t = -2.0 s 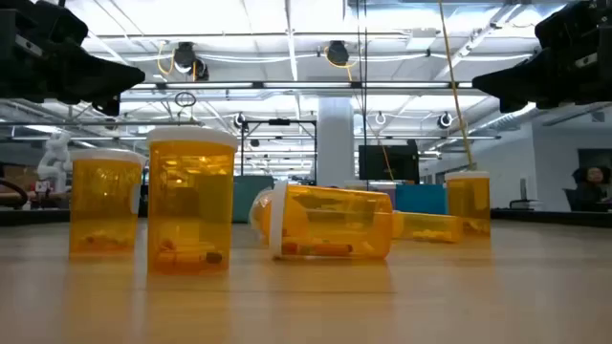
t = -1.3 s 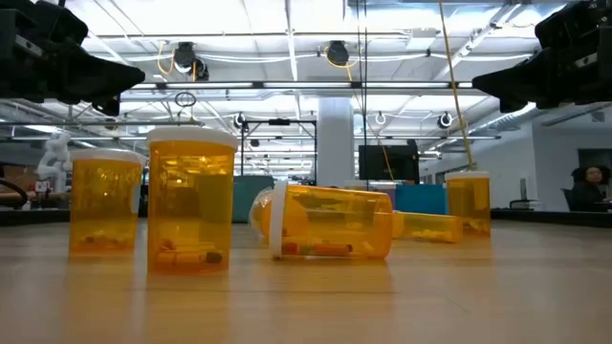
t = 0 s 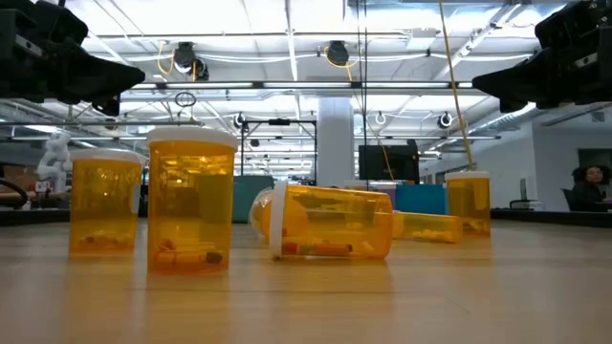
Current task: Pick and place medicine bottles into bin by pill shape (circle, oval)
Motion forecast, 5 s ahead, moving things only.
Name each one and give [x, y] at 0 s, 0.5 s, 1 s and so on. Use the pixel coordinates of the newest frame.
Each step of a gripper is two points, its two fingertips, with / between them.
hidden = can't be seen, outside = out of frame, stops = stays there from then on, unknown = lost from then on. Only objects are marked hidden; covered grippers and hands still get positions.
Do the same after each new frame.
robot's left gripper: [143, 76]/[140, 74] [143, 76]/[140, 74] [143, 76]/[140, 74] [143, 76]/[140, 74] [143, 76]/[140, 74] [143, 77]/[140, 74] [144, 75]/[142, 72] [145, 72]/[142, 69] outside outside outside
robot's right gripper: [476, 97]/[476, 97] [476, 97]/[476, 97] [476, 97]/[476, 97] [476, 97]/[476, 97] [475, 86]/[475, 86] [469, 4]/[469, 4] outside outside outside outside [436, 11]/[436, 11]

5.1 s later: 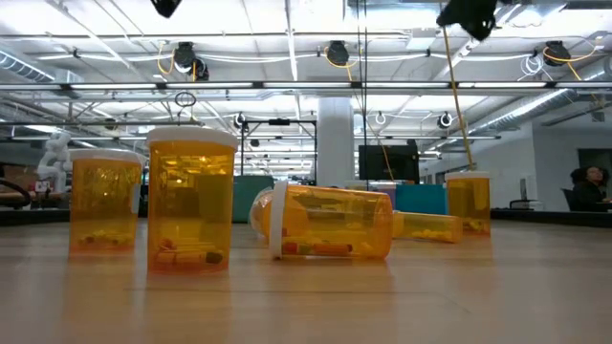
robot's right gripper: [438, 28]/[438, 28] [438, 85]/[438, 92] [445, 127]/[440, 128] [455, 150]/[448, 147] [446, 170]/[446, 168] [449, 184]/[453, 181] [453, 180]/[457, 178] [452, 181]/[455, 179] [458, 186]/[461, 183] [460, 188]/[462, 187] [457, 182]/[459, 182]

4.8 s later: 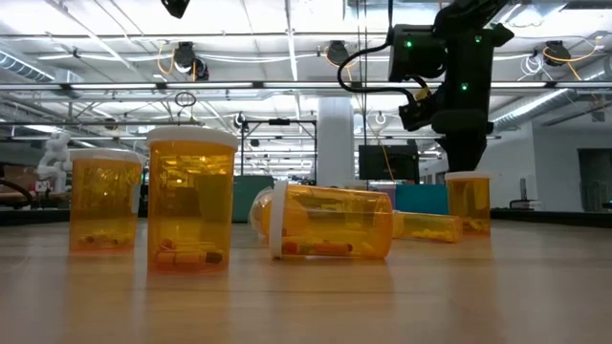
small light blue bottle: hidden [422, 179] [408, 157] [412, 163] hidden hidden hidden hidden hidden hidden hidden
robot's right gripper: [461, 188]/[463, 187] [433, 166]/[434, 166] [409, 142]/[412, 142] [414, 148]/[418, 148] [420, 179]/[423, 178] [419, 183]/[422, 181] [421, 192]/[424, 190] [422, 193]/[425, 190] [418, 192]/[424, 188] [420, 178]/[427, 174] [412, 152]/[421, 149]

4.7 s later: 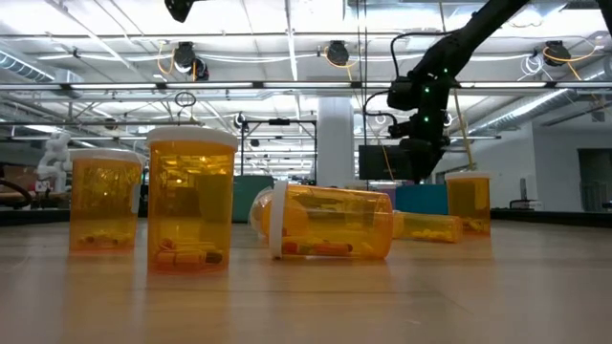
small purple bottle: [385, 204] [385, 204] [385, 204] [385, 204] [385, 204] [385, 204] [385, 204] [385, 204] [385, 196] [382, 175] [387, 156]
robot's right gripper: [419, 176]/[427, 172] [408, 134]/[415, 133] [404, 114]/[407, 116] [391, 134]/[388, 135] [387, 162]/[382, 160] [387, 184]/[381, 183] [392, 190]/[388, 190] [391, 192]/[389, 192] [392, 186]/[390, 187] [385, 163]/[383, 164] [390, 145]/[389, 146]

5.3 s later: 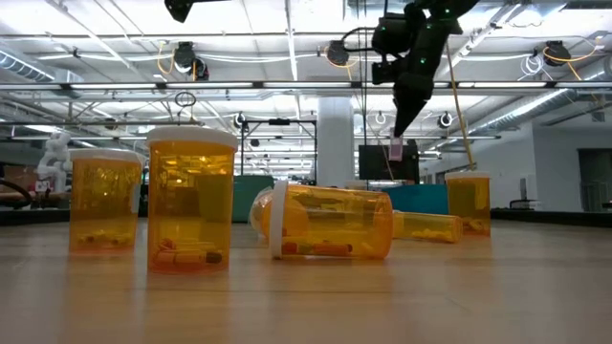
small purple bottle: [396, 146] [404, 149] [401, 172] hidden hidden hidden hidden hidden hidden hidden hidden
robot's right gripper: [399, 133]/[399, 134] [404, 138]/[405, 137] [401, 171]/[403, 169] [403, 190]/[404, 189] [403, 195]/[404, 194] [403, 196]/[405, 195] [406, 184]/[409, 183] [403, 139]/[406, 140] [400, 90]/[402, 93] [405, 56]/[404, 63] [411, 40]/[408, 51]

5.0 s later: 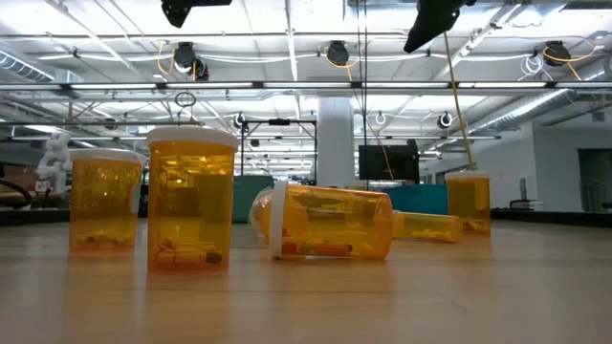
small salmon pink bottle: hidden hidden hidden hidden hidden hidden hidden hidden hidden [274, 142] [274, 111]
robot's left gripper: [232, 1]/outside [252, 35]/[252, 31] [263, 65]/[264, 56] [268, 120]/[270, 117] [261, 192]/[263, 195] [263, 195]/[271, 201] [268, 219]/[276, 225] [268, 226]/[273, 231] [266, 221]/[270, 225] [263, 144]/[265, 141] [267, 100]/[267, 94]
robot's right gripper: [411, 40]/[408, 51] [410, 75]/[404, 84] [405, 99]/[394, 102] [394, 104]/[386, 105] [399, 114]/[389, 112] [399, 114]/[389, 113] [397, 111]/[387, 110] [395, 110]/[385, 109] [393, 108]/[384, 107] [334, 83]/[333, 87] [299, 117]/[300, 113]

